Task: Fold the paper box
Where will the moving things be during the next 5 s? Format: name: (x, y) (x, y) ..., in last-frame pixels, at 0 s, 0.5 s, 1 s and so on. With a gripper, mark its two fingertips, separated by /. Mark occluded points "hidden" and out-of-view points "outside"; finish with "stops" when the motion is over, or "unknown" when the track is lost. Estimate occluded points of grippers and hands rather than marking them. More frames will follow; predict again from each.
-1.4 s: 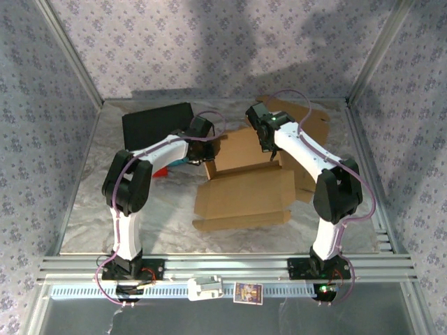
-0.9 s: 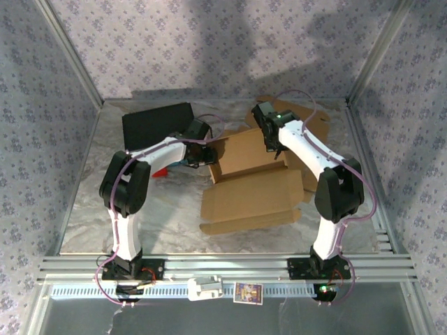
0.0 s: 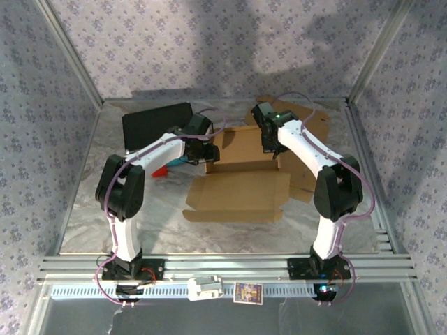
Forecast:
brown cardboard box: (239, 176) (240, 165) (242, 153) (241, 148) (236, 152) (242, 155) (243, 155) (244, 155) (246, 156) (236, 170) (239, 170)
robot's left gripper: (205, 160)/(215, 159) (194, 140)/(206, 138) (167, 139)/(178, 131) (193, 158)/(199, 151) (204, 154)/(210, 148) (208, 151)/(214, 145) (211, 150)/(217, 144) (211, 149)/(218, 143) (194, 144)/(204, 138) (177, 161)/(188, 156) (171, 165)/(183, 165)
robot's right gripper: (279, 147)/(280, 147) (285, 157)/(286, 157) (281, 180)/(281, 181) (262, 187)/(263, 188) (253, 186)/(257, 198) (254, 143)/(264, 160) (220, 121)/(237, 126) (215, 132)/(224, 133) (230, 126)/(230, 126) (239, 125)/(239, 125) (246, 137)/(246, 137)

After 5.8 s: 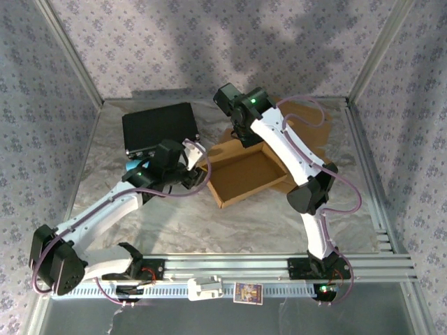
brown cardboard box: (243, 171) (240, 168) (235, 163) (230, 161) (228, 156) (225, 154) (224, 150) (223, 148) (225, 151) (228, 154) (230, 162)
robot's left gripper: (195, 163)/(205, 171) (203, 163)/(203, 164) (189, 162)/(189, 162) (182, 161)/(182, 161) (180, 153)/(180, 153) (180, 148)/(180, 148) (182, 141)/(182, 141) (187, 134)/(187, 134) (191, 136)/(191, 136) (193, 140)/(193, 140) (194, 151)/(194, 151)
robot's right gripper: (250, 136)/(250, 136) (249, 135)/(249, 135) (266, 116)/(285, 120) (281, 153)/(297, 146) (270, 130)/(280, 118) (263, 123)/(267, 118) (262, 123)/(262, 123) (260, 127)/(260, 127) (262, 125)/(262, 125) (262, 134)/(262, 134) (264, 142)/(264, 142)

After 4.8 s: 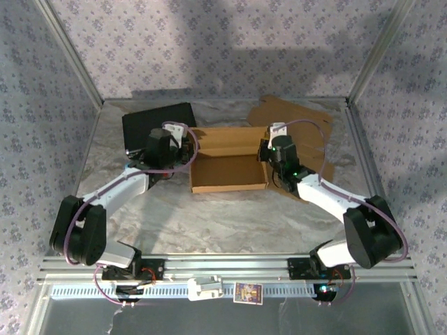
brown cardboard box: (229, 159) (232, 167) (235, 174) (237, 175) (238, 174) (238, 174) (238, 177) (237, 178) (235, 174) stops
robot's left gripper: (193, 146)/(193, 146) (195, 159)/(195, 159) (198, 167)/(198, 167) (198, 167)/(198, 167) (198, 167)/(198, 167) (198, 166)/(198, 166) (199, 166)/(199, 166) (200, 171)/(201, 172) (193, 179)/(201, 181) (181, 190)/(195, 190) (187, 158)/(197, 150)
robot's right gripper: (263, 140)/(263, 140) (263, 147)/(266, 147) (262, 155)/(271, 153) (259, 165)/(275, 165) (265, 149)/(281, 150) (288, 117)/(298, 127) (267, 147)/(277, 154) (267, 159)/(274, 163) (266, 165)/(273, 169) stops

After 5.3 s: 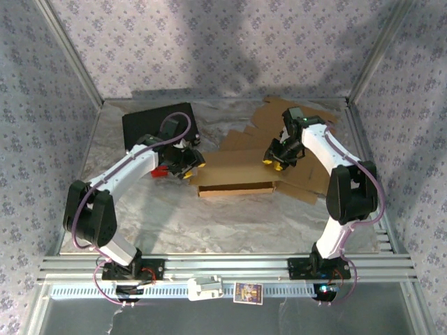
brown cardboard box: (235, 173) (233, 173) (232, 175) (231, 177) (232, 179) (229, 176) (226, 174) (224, 172) (223, 171) (223, 168) (226, 164)
robot's left gripper: (192, 173)/(202, 166) (195, 178)/(199, 174) (191, 182)/(199, 177) (191, 183)/(199, 179) (193, 184)/(198, 181) (192, 183)/(193, 182) (187, 182)/(188, 182) (187, 183)/(187, 183) (186, 182)/(186, 182) (173, 173)/(181, 165) (162, 165)/(171, 154)
robot's right gripper: (266, 163)/(272, 167) (266, 164)/(271, 167) (267, 168)/(274, 171) (266, 173)/(275, 176) (265, 174)/(273, 177) (264, 166)/(277, 171) (258, 156)/(269, 163) (252, 158)/(263, 165) (239, 158)/(246, 165) (241, 156)/(246, 164) (248, 152)/(251, 164)

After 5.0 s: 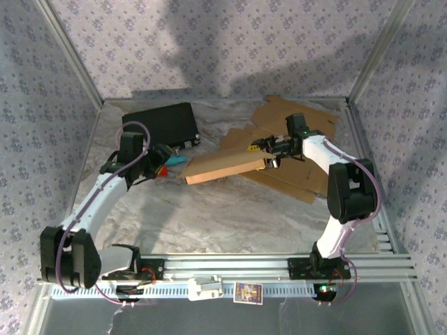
brown cardboard box: (226, 164) (228, 172) (232, 181) (232, 185) (230, 186) (232, 189) (232, 190) (230, 191) (229, 196) (224, 203) (221, 207)
robot's left gripper: (162, 166)/(170, 154) (181, 155)/(194, 169) (198, 174)/(201, 194) (207, 182)/(207, 201) (205, 185)/(205, 199) (209, 187)/(208, 200) (209, 186)/(209, 201) (209, 184)/(208, 201) (209, 188)/(208, 199) (204, 196)/(202, 208) (201, 197)/(200, 211)
robot's right gripper: (247, 152)/(251, 164) (253, 160)/(256, 172) (254, 175)/(258, 187) (250, 178)/(254, 190) (245, 179)/(249, 191) (251, 182)/(258, 199) (256, 181)/(262, 196) (257, 185)/(261, 197) (261, 176)/(268, 193) (282, 154)/(295, 164) (260, 179)/(276, 173)

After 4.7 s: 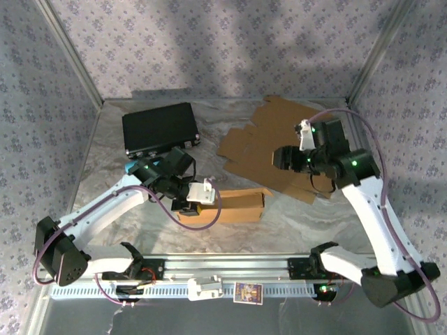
robot's right gripper: (275, 158)/(290, 160) (262, 190)/(275, 183) (267, 196)/(276, 191) (271, 193)/(271, 193) (268, 194)/(268, 194) (268, 192)/(269, 192) (268, 191)/(271, 190) (268, 191)/(275, 188) (270, 189)/(274, 187) (269, 188)/(269, 188) (266, 187)/(266, 187)

